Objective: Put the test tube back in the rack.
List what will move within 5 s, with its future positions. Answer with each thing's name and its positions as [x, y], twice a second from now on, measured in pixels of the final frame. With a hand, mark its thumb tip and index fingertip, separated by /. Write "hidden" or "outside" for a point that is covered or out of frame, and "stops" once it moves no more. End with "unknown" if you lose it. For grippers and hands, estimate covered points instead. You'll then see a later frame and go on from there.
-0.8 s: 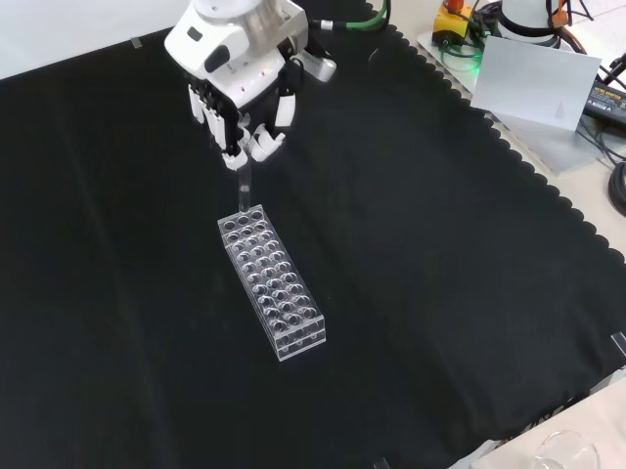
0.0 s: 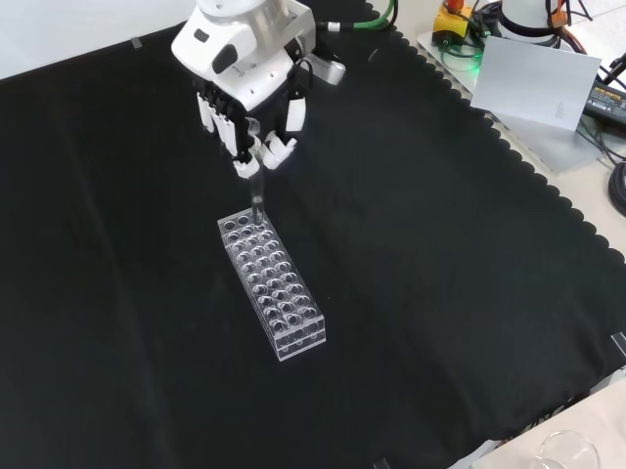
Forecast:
clear test tube: [255, 176] [266, 196] [275, 214] [278, 225] [282, 230] [283, 233] [280, 234] [277, 235] [275, 234] [275, 233] [282, 235]
white five-fingered robot hand: [269, 161]/[250, 170] [277, 182]/[259, 192] [283, 201]/[266, 211] [285, 211]/[269, 222] [289, 217]/[273, 227] [290, 220]/[274, 231] [288, 222]/[272, 232] [286, 223]/[270, 233] [283, 221]/[267, 232] [284, 221]/[269, 231] [291, 223]/[276, 233]

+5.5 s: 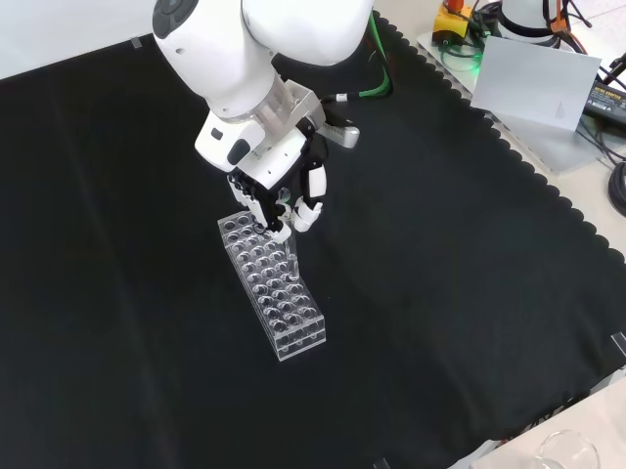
clear test tube: [289, 236] [286, 236] [284, 235] [286, 239] [288, 243] [289, 247] [290, 250] [292, 253] [294, 259] [295, 266] [296, 282]
white five-fingered robot hand: [298, 224]/[284, 234] [296, 224]/[281, 234] [293, 224]/[278, 234] [296, 228]/[281, 239] [300, 234]/[285, 244] [301, 237]/[286, 248] [302, 240]/[287, 251] [304, 243]/[289, 254] [307, 248]/[292, 260] [308, 255]/[293, 267] [311, 259]/[287, 274]

